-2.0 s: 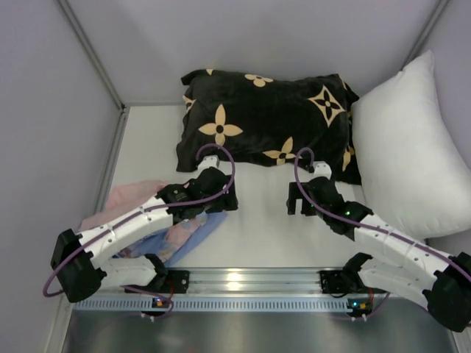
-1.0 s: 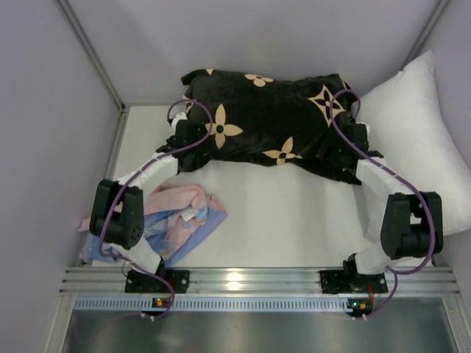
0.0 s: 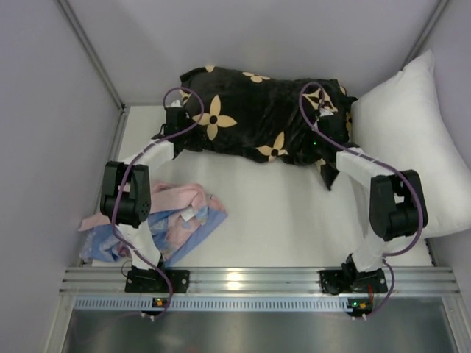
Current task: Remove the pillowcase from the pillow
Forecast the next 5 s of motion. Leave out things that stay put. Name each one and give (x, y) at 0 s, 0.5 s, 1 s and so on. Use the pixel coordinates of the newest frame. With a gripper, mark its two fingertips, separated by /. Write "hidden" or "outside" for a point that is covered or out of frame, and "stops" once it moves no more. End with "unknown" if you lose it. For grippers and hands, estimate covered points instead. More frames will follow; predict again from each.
black flower-patterned pillowcase: (266, 118) (260, 166) (254, 178) (252, 179) (252, 179) (252, 179) (252, 178) (251, 177) (249, 176) stops
robot's left gripper: (204, 137)/(204, 137) (183, 114)/(201, 105) (199, 133)/(223, 129) (261, 197)/(284, 217) (260, 200)/(280, 217) (260, 190)/(260, 190) (253, 164)/(253, 164) (254, 153)/(254, 153) (253, 149)/(253, 149) stops
robot's right gripper: (296, 149)/(297, 149) (235, 176)/(251, 165) (284, 184)/(308, 179) (317, 180)/(343, 189) (337, 181)/(362, 192) (331, 184)/(358, 193) (284, 198)/(308, 198) (266, 174)/(289, 184) (264, 170)/(286, 179) (257, 175)/(279, 181) (264, 177)/(264, 177)

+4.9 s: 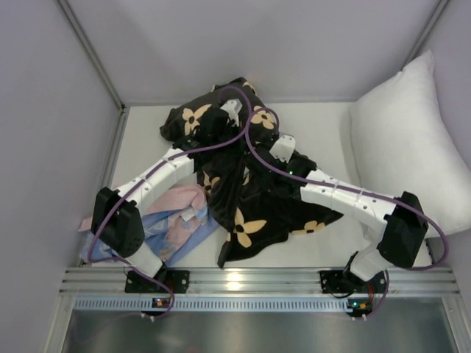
robot's left gripper: (251, 148)/(251, 148) (249, 148)/(249, 148) (244, 144)/(244, 144) (246, 149)/(246, 149) (246, 149)/(246, 149) (247, 148)/(247, 148) (244, 149)/(244, 149) (243, 157)/(243, 157) (243, 158)/(243, 158) (243, 157)/(243, 157) (235, 161)/(235, 161)
robot's right gripper: (261, 175)/(266, 176) (276, 200)/(276, 200) (296, 226)/(298, 227) (260, 167)/(289, 173) (247, 188)/(274, 192) (278, 221)/(279, 222) (280, 232)/(280, 232) (291, 184)/(312, 190) (285, 178)/(302, 180) (307, 195)/(309, 195) (319, 203)/(319, 203)

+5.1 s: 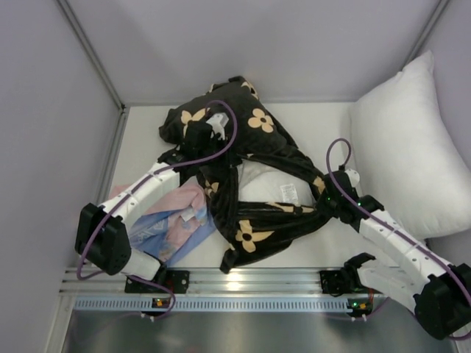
black flower-patterned pillowcase: (247, 168) (247, 168) (247, 170) (248, 170) (249, 170) (252, 170) (250, 170) (247, 168) (240, 166) (236, 165) (236, 168)
white pillow with blue tag: (250, 165) (250, 165) (251, 166) (252, 166) (253, 166) (255, 166) (253, 166) (250, 165) (244, 163) stops
robot's left gripper: (237, 162)/(242, 162) (269, 155)/(288, 166) (290, 186)/(304, 201) (294, 183)/(310, 202) (294, 186)/(309, 204) (303, 191)/(303, 191) (302, 187)/(302, 187) (294, 183)/(294, 183) (273, 173)/(273, 173) (243, 172)/(243, 172) (263, 184)/(265, 186)
robot's right gripper: (317, 205)/(317, 206) (317, 205)/(318, 205) (319, 206)/(319, 206) (318, 208)/(319, 208) (318, 208)/(319, 209) (320, 209)/(320, 209) (317, 210)/(317, 210) (312, 206)/(313, 206) (315, 201)/(316, 202) (315, 191)/(316, 191) (308, 175)/(317, 178)

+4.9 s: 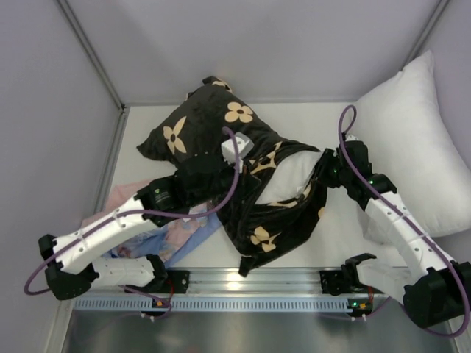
black flower-patterned pillowcase: (235, 168) (238, 168) (238, 168) (238, 168) (237, 168) (237, 169) (236, 168) (234, 166) (233, 163) (244, 157) (242, 158)
white pillow with blue tag: (241, 163) (244, 163) (244, 163) (244, 163) (242, 163) (241, 163) (241, 163) (241, 164) (244, 165) (258, 166) (258, 167)
robot's left gripper: (259, 181)/(260, 181) (286, 177)/(297, 185) (282, 174)/(297, 184) (255, 201)/(270, 211) (259, 217)/(272, 225) (276, 203)/(292, 223) (272, 200)/(284, 214) (259, 257)/(260, 258) (246, 245)/(246, 245) (241, 218)/(257, 227) (269, 159)/(295, 179)
robot's right gripper: (308, 174)/(313, 176) (326, 180)/(341, 186) (313, 184)/(332, 194) (299, 174)/(314, 182) (298, 177)/(298, 177) (298, 179)/(298, 179) (298, 183)/(298, 183) (296, 171)/(296, 171) (310, 161)/(310, 161) (323, 173)/(324, 173) (321, 180)/(322, 180)

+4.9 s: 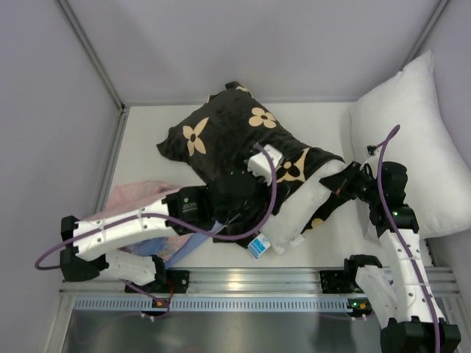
black flower-patterned pillowcase: (243, 158) (240, 159) (228, 159) (208, 160) (195, 162) (183, 163) (183, 163) (185, 164) (193, 163) (209, 164) (217, 168)
white pillow with blue tag: (258, 167) (258, 168) (260, 173) (248, 173) (233, 168) (219, 164) (219, 164) (221, 164) (233, 163) (266, 164) (277, 167)
pink and blue cloth: (152, 222) (152, 222) (152, 222) (150, 224) (145, 226) (140, 227) (140, 227) (139, 228) (137, 230) stops
robot's left gripper: (260, 171)/(286, 191) (300, 153)/(320, 174) (280, 135)/(280, 135) (216, 135)/(216, 135) (224, 149)/(249, 152) (229, 217)/(252, 225) (225, 218)/(247, 225) (220, 218)/(244, 222) (239, 214)/(239, 214) (215, 197)/(217, 197) (214, 196)/(238, 201)
robot's right gripper: (322, 179)/(322, 180) (319, 186)/(320, 186) (320, 184)/(320, 185) (326, 173)/(326, 173) (303, 174)/(317, 177) (269, 217)/(285, 218) (262, 212)/(275, 214) (266, 205)/(266, 205) (276, 202)/(277, 202) (321, 173)/(321, 173) (316, 196)/(317, 196)

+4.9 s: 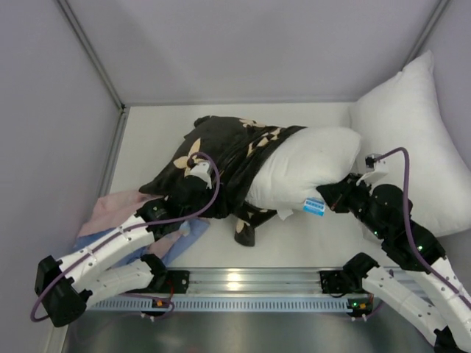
black flower-patterned pillowcase: (217, 168) (219, 168) (219, 169) (208, 173) (196, 182) (191, 188) (194, 184) (204, 172) (192, 167) (180, 168) (179, 169)
white pillow with blue tag: (277, 166) (277, 171) (277, 176) (268, 190) (255, 209) (241, 233) (234, 244) (237, 228) (235, 211) (232, 207) (231, 209)
pink and blue cloth: (135, 230) (134, 231) (133, 232) (131, 232) (126, 234) (120, 234) stops
robot's left gripper: (213, 204)/(232, 205) (248, 111)/(277, 120) (277, 143)/(298, 159) (257, 144)/(257, 145) (227, 173)/(227, 173) (221, 182)/(221, 182) (239, 178)/(239, 178) (255, 162)/(255, 162) (216, 144)/(216, 144) (208, 145)/(208, 145) (210, 147)/(210, 147)
robot's right gripper: (319, 186)/(320, 186) (305, 204)/(326, 204) (314, 202)/(335, 202) (315, 200)/(336, 200) (306, 169)/(333, 169) (263, 195)/(280, 185) (260, 222)/(260, 222) (273, 205)/(274, 205) (286, 210)/(286, 210) (289, 199)/(312, 197) (283, 203)/(295, 206)

